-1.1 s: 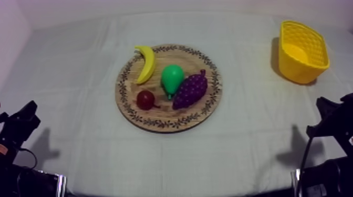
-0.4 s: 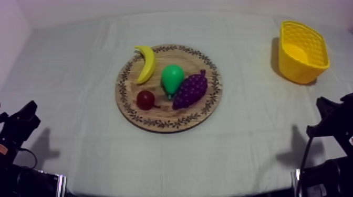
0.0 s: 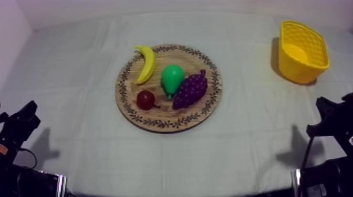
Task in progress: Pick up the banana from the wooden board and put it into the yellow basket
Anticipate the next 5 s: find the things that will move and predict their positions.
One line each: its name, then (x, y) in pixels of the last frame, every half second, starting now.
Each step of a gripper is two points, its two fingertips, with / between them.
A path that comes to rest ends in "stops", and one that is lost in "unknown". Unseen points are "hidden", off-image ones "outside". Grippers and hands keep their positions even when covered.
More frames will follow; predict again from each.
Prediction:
robot's right gripper: (319, 100)/(319, 100) (316, 101)/(317, 100) (340, 61)/(340, 61) outside outside (193, 5)/(194, 5) (160, 28)/(183, 25) (140, 36)/(176, 29) (136, 51)/(168, 43) (133, 60)/(164, 52) (142, 62)/(163, 57)

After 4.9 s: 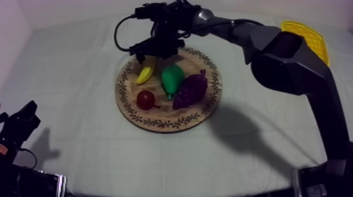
yellow toy banana: (147, 64) (152, 65) (166, 44) (212, 21) (279, 16) (311, 24) (309, 40) (300, 54) stops
robot's right gripper: (140, 62)/(164, 56) (147, 61)/(158, 58) (159, 41)/(171, 39) (211, 1)/(223, 2) outside/(296, 3) (310, 22)/(319, 25) (306, 34)/(318, 38) (311, 26)/(326, 32) (335, 20)/(342, 24) (334, 43)/(337, 44) (324, 90)/(324, 90)

